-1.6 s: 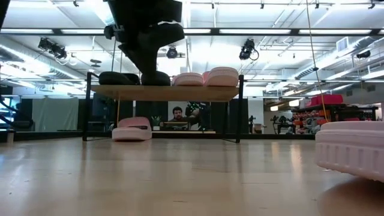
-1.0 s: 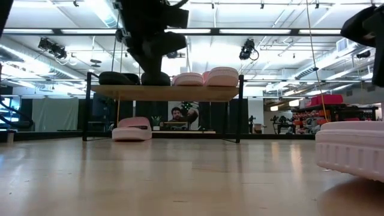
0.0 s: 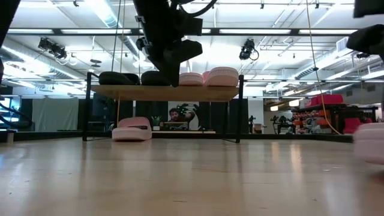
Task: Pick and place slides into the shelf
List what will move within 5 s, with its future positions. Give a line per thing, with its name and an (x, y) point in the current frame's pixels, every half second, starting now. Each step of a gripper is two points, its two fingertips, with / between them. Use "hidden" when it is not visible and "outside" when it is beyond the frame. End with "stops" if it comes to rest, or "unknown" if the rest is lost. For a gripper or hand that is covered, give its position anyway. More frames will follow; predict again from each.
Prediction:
pink slide sandal: (381, 143) hidden hidden hidden (238, 35) (188, 126) (179, 130) (179, 130) (179, 130) (179, 130) (192, 130)
robot's left gripper: (176, 85)/(177, 85) (176, 83)/(177, 83) (176, 83)/(176, 83) (176, 82)/(176, 82) (162, 7)/(162, 8) outside outside outside outside outside outside
robot's right gripper: outside outside outside (382, 8)/(381, 8) outside (177, 104)/(177, 104) (175, 102)/(172, 98) (170, 83)/(169, 82) (172, 106)/(172, 106) (164, 133)/(164, 133) (185, 136)/(185, 136)

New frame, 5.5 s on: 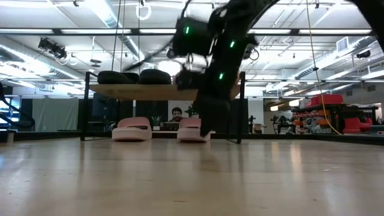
pink slide sandal: (132, 130) (132, 130) (132, 130) (132, 130) (134, 130) (142, 130) (152, 130) (168, 130) stops
wooden shelf with black frame: (163, 102) (163, 102) (163, 102) (163, 102) (167, 102) (187, 103) (207, 104) (225, 104) stops
black slide sandal: (117, 78) (117, 78) (117, 78) (117, 78) (121, 78) (140, 79) (159, 80) (175, 80) stops
black slide sandal: (155, 77) (155, 77) (155, 77) (155, 77) (158, 77) (176, 79) (194, 80) (210, 80) stops
pink slide sandal: (187, 77) (187, 77) (187, 77) (187, 77) (191, 78) (209, 80) (228, 81) (245, 81) stops
pink slide sandal: (221, 74) (221, 74) (221, 74) (221, 74) (225, 75) (243, 77) (263, 79) (280, 79) stops
robot's left gripper: outside (120, 42)/(120, 42) (86, 54)/(86, 54) (61, 76)/(61, 76) (83, 83)/(83, 83) (107, 85)/(107, 85) (139, 94)/(139, 94) (154, 95)/(154, 95) (127, 97)/(127, 97) (125, 60)/(127, 59) outside
robot's right gripper: (202, 136)/(202, 136) (217, 90)/(217, 90) (291, 4)/(291, 4) outside outside outside outside outside outside outside outside

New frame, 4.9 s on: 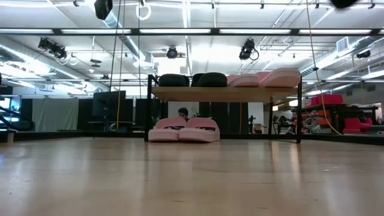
robot's left gripper: outside outside outside outside outside (112, 30)/(111, 29) (99, 25)/(99, 23) (92, 34)/(91, 33) stops

